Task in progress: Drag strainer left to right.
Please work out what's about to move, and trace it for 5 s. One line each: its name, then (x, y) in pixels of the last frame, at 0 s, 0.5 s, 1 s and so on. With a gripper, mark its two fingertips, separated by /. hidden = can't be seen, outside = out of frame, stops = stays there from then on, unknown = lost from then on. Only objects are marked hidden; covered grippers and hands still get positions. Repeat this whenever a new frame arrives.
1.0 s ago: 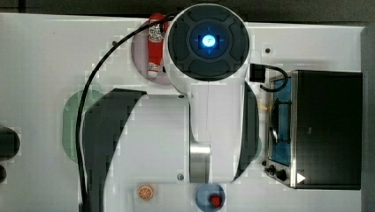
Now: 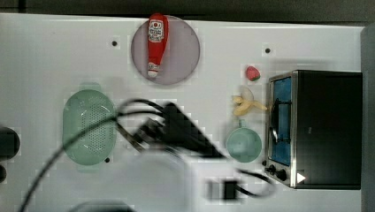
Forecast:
green oval strainer: (90, 127) (90, 127) (90, 127) (90, 127) (93, 128) (97, 125) (107, 125) (136, 125) (165, 125) (186, 124) (196, 124)
gripper: (193, 167)/(160, 133) (106, 156)/(86, 129) (73, 155)/(62, 129) (82, 146)/(78, 120) (111, 144)/(111, 120) (114, 134)/(115, 110) (125, 139)/(127, 115) (149, 136)/(151, 113) (179, 135)/(182, 112) (202, 137)/(204, 114) (212, 137)/(212, 114)

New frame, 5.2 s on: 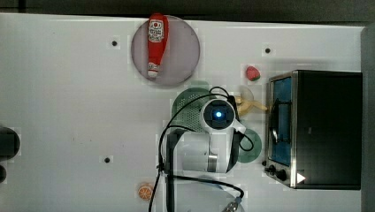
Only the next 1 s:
gripper: (215, 137)/(211, 113) (218, 138)/(203, 114) (222, 135)/(201, 104)

